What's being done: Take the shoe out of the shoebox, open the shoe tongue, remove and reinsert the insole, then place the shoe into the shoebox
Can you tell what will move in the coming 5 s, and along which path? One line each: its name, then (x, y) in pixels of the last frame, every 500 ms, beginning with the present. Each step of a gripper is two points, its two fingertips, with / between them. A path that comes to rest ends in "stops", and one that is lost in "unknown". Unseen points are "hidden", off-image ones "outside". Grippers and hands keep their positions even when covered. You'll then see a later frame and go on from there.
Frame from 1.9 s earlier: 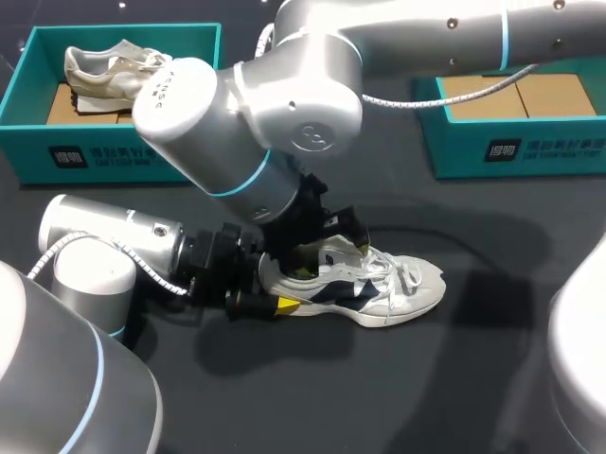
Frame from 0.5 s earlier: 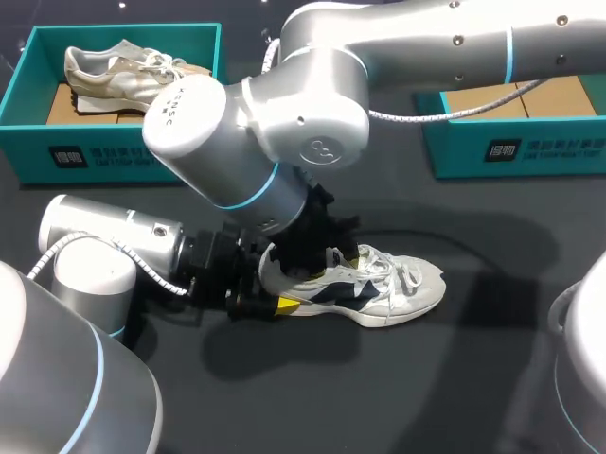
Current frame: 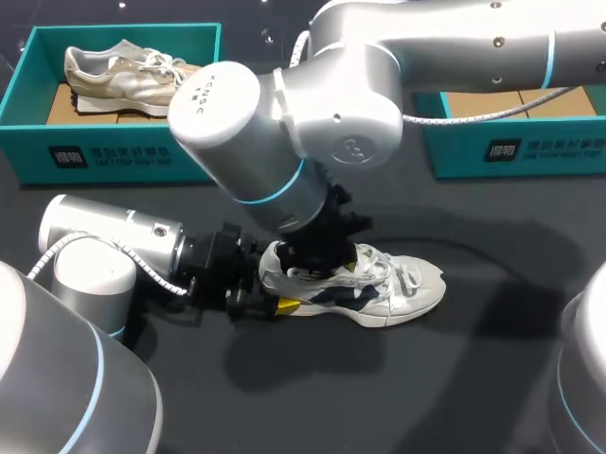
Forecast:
robot's right gripper: (346, 272)/(349, 271) (357, 268)/(359, 267) (370, 269)/(372, 268) (406, 269)/(408, 268) (420, 275)/(424, 274) (427, 286)/(445, 282) (422, 270)/(441, 261) (405, 249)/(420, 232) (363, 253)/(363, 252) (339, 258)/(339, 258) (327, 256)/(327, 256)

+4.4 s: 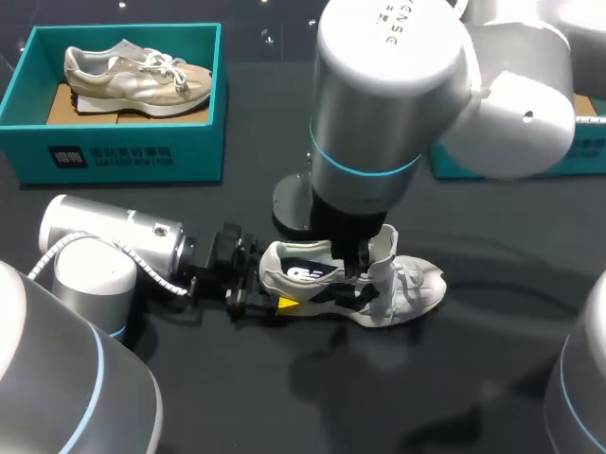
robot's right gripper: (337, 260)/(337, 260) (331, 256)/(331, 256) (315, 254)/(315, 253) (312, 258)/(312, 258) (310, 260)/(310, 260) (308, 269)/(308, 269) (321, 279)/(321, 279) (333, 282)/(332, 272) (333, 288)/(333, 272) (333, 293)/(333, 285) (332, 291)/(332, 289)

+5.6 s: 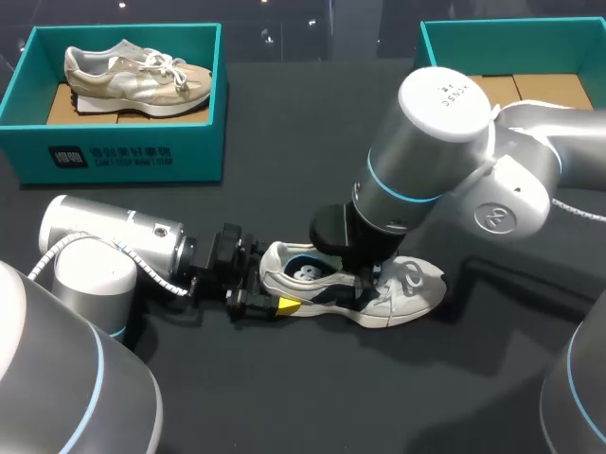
black insole with blue edge: (350, 280) (351, 277) (349, 275) (343, 273) (335, 269) stops
robot's right gripper: (344, 283)/(344, 282) (348, 275)/(348, 274) (342, 264)/(342, 262) (328, 259)/(327, 258) (320, 262)/(317, 255) (318, 265)/(313, 249) (315, 262)/(309, 242) (314, 269)/(307, 249) (312, 269)/(306, 253) (303, 271)/(301, 258) (295, 271)/(294, 263)

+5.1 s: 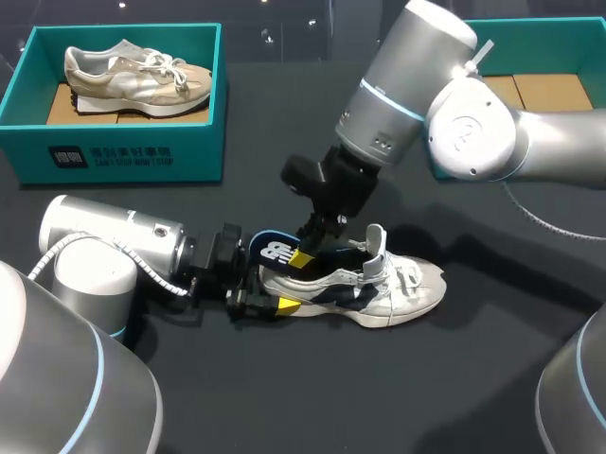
black insole with blue edge: (331, 267) (320, 261) (307, 250) (296, 222) (285, 195) (306, 198) (334, 208) (365, 222) (401, 241) (418, 245) (420, 234)
robot's right gripper: (293, 269)/(293, 266) (274, 256)/(273, 254) (273, 254)/(272, 252) (247, 210)/(246, 208) (248, 176)/(247, 174) (279, 179)/(279, 177) (295, 170)/(294, 168) (343, 191)/(343, 189) (382, 207)/(382, 205) (404, 211)/(403, 210) (406, 202)/(406, 200)

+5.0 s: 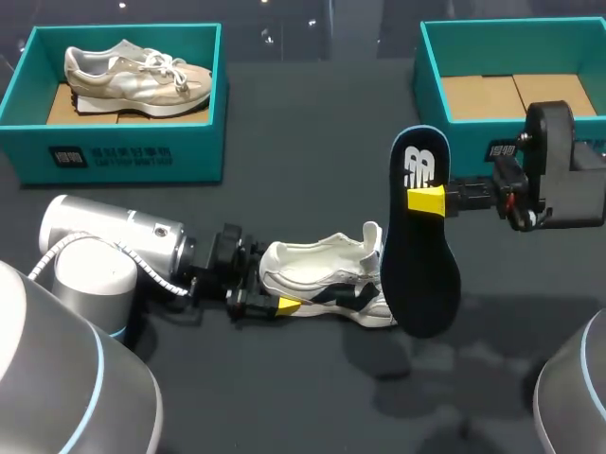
robot's left gripper: (303, 267)/(299, 305) (303, 267)/(299, 305) (303, 267)/(299, 305) (299, 260)/(294, 302) (281, 259)/(273, 302) (279, 258)/(270, 301) (275, 256)/(268, 300) (270, 254)/(264, 298) (269, 250)/(263, 295) (275, 245)/(268, 290) (296, 213)/(287, 259)

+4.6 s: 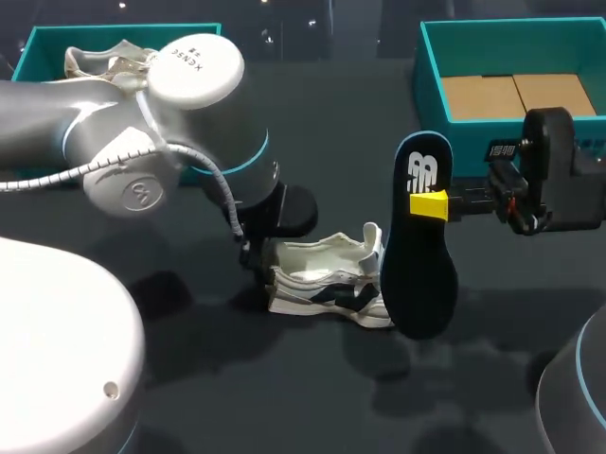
white and navy sneaker: (352, 284) (352, 284) (352, 284) (352, 284) (352, 285) (348, 282) (339, 277) (328, 280) (312, 285) (302, 298) (300, 312)
robot's left gripper: (278, 240)/(271, 285) (301, 209)/(292, 256) (332, 216)/(324, 261) (337, 238)/(333, 268) (338, 257)/(338, 261) (339, 254)/(339, 256) (329, 244)/(327, 245) (329, 248)/(327, 250) (326, 250)/(324, 251) (316, 259)/(314, 259) (316, 279)/(313, 279)

